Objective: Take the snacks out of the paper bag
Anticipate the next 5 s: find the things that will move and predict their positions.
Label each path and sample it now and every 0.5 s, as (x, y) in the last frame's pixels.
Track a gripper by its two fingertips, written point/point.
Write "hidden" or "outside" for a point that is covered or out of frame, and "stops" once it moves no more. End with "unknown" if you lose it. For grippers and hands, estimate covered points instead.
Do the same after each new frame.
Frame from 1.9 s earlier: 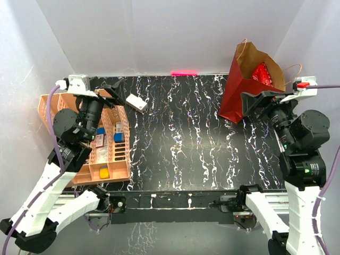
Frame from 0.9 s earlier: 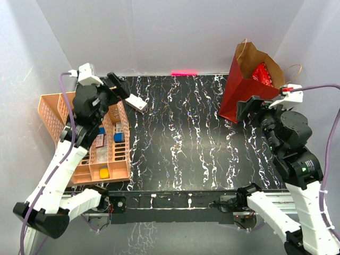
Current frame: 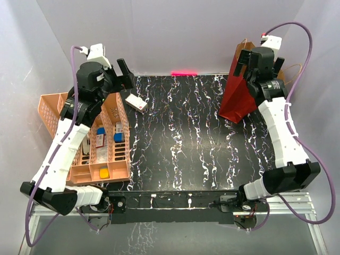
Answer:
red paper bag: (250, 84) (250, 84) (250, 84) (250, 85) (244, 93) (233, 107) (227, 115) stops
large red snack pouch: hidden hidden hidden hidden (244, 86) (236, 97) (233, 106) stops
robot's left gripper: (111, 78)/(133, 74) (122, 84)/(143, 84) (134, 89)/(154, 93) (133, 90)/(153, 95) (135, 98)/(155, 102) (139, 101)/(158, 105) (141, 103)/(160, 107) (139, 102)/(158, 106) (137, 100)/(156, 103) (138, 101)/(157, 105) (140, 102)/(159, 106)
robot's right gripper: (242, 68)/(265, 74) (240, 55)/(258, 62) (235, 48)/(246, 54) (239, 46)/(240, 47) (238, 69)/(239, 69) (231, 105)/(232, 105) (221, 121)/(222, 122) (226, 111)/(239, 110) (252, 80)/(272, 86) (255, 79)/(270, 83) (251, 73)/(252, 74)

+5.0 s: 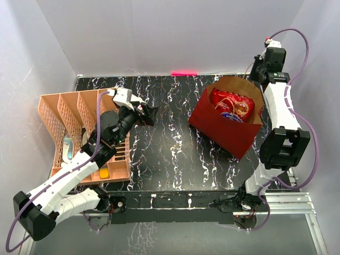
red paper bag: (227, 116) (209, 113) (200, 113) (200, 116) (200, 118) (201, 119) (199, 116) (198, 129) (184, 139) stops
large red snack pouch: (232, 107) (204, 109) (193, 110) (192, 114) (192, 116) (193, 118) (193, 113) (195, 130) (189, 148) stops
robot's left gripper: (140, 102)/(159, 106) (150, 102)/(167, 105) (151, 108)/(168, 109) (183, 87)/(198, 96) (199, 91)/(206, 96) (203, 91)/(206, 93) (201, 92)/(202, 92) (184, 87)/(185, 88) (174, 88)/(174, 88) stops
robot's right gripper: (250, 74)/(252, 74) (208, 78)/(209, 78) (199, 86)/(200, 86) (199, 85)/(200, 85) (200, 85)/(201, 85) (201, 86)/(202, 86) (206, 95)/(221, 95) (212, 117)/(229, 118) (209, 126)/(225, 128) (205, 134)/(221, 134) (186, 99)/(193, 95)

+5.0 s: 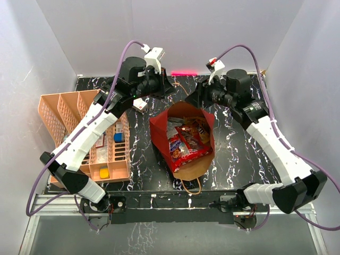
red paper bag: (183, 139) (183, 139) (183, 139) (183, 140) (182, 135) (179, 133) (179, 132) (178, 132) (177, 132) (177, 132) (178, 129)
large red snack pouch: (189, 149) (189, 149) (189, 149) (189, 150) (188, 145) (186, 145) (185, 145) (185, 145) (185, 145) (185, 143) (183, 142)
robot's left gripper: (175, 89)/(175, 89) (176, 90)/(178, 91) (179, 93)/(183, 92) (187, 96)/(187, 96) (180, 84)/(180, 84) (177, 82)/(178, 82) (175, 81)/(176, 81) (175, 81)/(175, 81) (175, 81)/(175, 81) (174, 81)/(174, 81) (172, 85)/(173, 85)
robot's right gripper: (185, 99)/(192, 95) (184, 96)/(185, 95) (184, 96)/(185, 95) (185, 97)/(185, 97) (193, 109)/(207, 106) (199, 137)/(212, 123) (185, 155)/(184, 132) (192, 157)/(185, 138) (190, 157)/(183, 142) (183, 148)/(182, 146) (181, 143)/(180, 142)

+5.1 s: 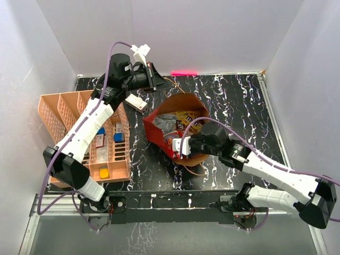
red paper bag: (178, 129) (175, 131) (174, 130) (169, 132) (166, 130) stops
large red snack pouch: (183, 142) (183, 130) (189, 128) (191, 157) (178, 159) (171, 159) (171, 158) (171, 156) (169, 152) (168, 144) (175, 132)
purple-brown M&M's packet: hidden hidden (176, 136) (174, 131) (171, 129) (170, 129) (170, 129) (171, 128) (171, 128) (171, 129) hidden
robot's left gripper: (171, 85)/(172, 85) (168, 85)/(169, 85) (167, 87)/(168, 87) (167, 93)/(167, 93) (163, 89)/(163, 89) (163, 90)/(164, 90) (164, 93)/(164, 93) (163, 95)/(164, 95) stops
robot's right gripper: (180, 141)/(180, 139) (180, 118)/(180, 117) (201, 77)/(203, 76) (234, 54)/(236, 53) (176, 136)/(183, 121) (168, 174)/(169, 153) (171, 169)/(172, 151) (171, 156)/(171, 154) (174, 154)/(175, 152) (176, 138)/(177, 136) (182, 125)/(184, 123)

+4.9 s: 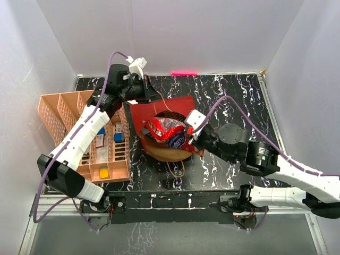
large red snack pouch: (172, 135) (193, 113) (233, 92) (254, 115) (248, 103) (237, 100) stops
robot's left gripper: (161, 97)/(162, 97) (159, 97)/(159, 96) (160, 99)/(161, 99) (165, 103)/(165, 103) (166, 103)/(167, 103) (167, 103)/(167, 103) stops
robot's right gripper: (181, 128)/(183, 126) (203, 107)/(205, 105) (243, 85)/(246, 85) (260, 101)/(262, 101) (237, 94)/(244, 93) (223, 98)/(241, 100) (211, 131)/(225, 135) (188, 141)/(201, 139) (172, 150)/(182, 144) (170, 142)/(179, 138) (168, 140)/(178, 135)

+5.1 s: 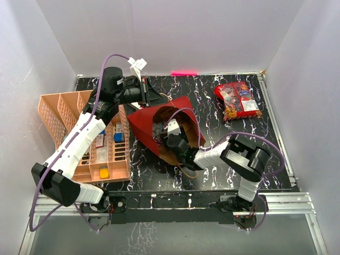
red paper bag: (167, 130) (167, 128) (167, 128) (166, 129) (166, 130) (166, 131) (167, 131) (167, 130) (168, 133) (171, 139) (173, 140)
purple-brown M&M's packet: hidden hidden hidden (173, 135) (177, 142) (186, 125) (204, 107) hidden hidden (253, 140) (253, 140)
robot's left gripper: (168, 101)/(168, 101) (168, 102)/(169, 102) (168, 103)/(168, 103) (168, 103)/(168, 103) (167, 101)/(168, 101) (169, 100)/(169, 100) (168, 100)/(168, 100) (168, 99)/(168, 99) (169, 93)/(169, 93) (167, 93)/(167, 93) (166, 95)/(166, 95)
robot's right gripper: (167, 138)/(177, 133) (168, 134)/(179, 130) (170, 135)/(173, 134) (176, 143)/(178, 142) (181, 149)/(182, 149) (191, 133)/(193, 131) (214, 113)/(217, 113) (249, 114)/(251, 115) (252, 139)/(255, 141) (244, 118)/(259, 126) (207, 122)/(220, 115)

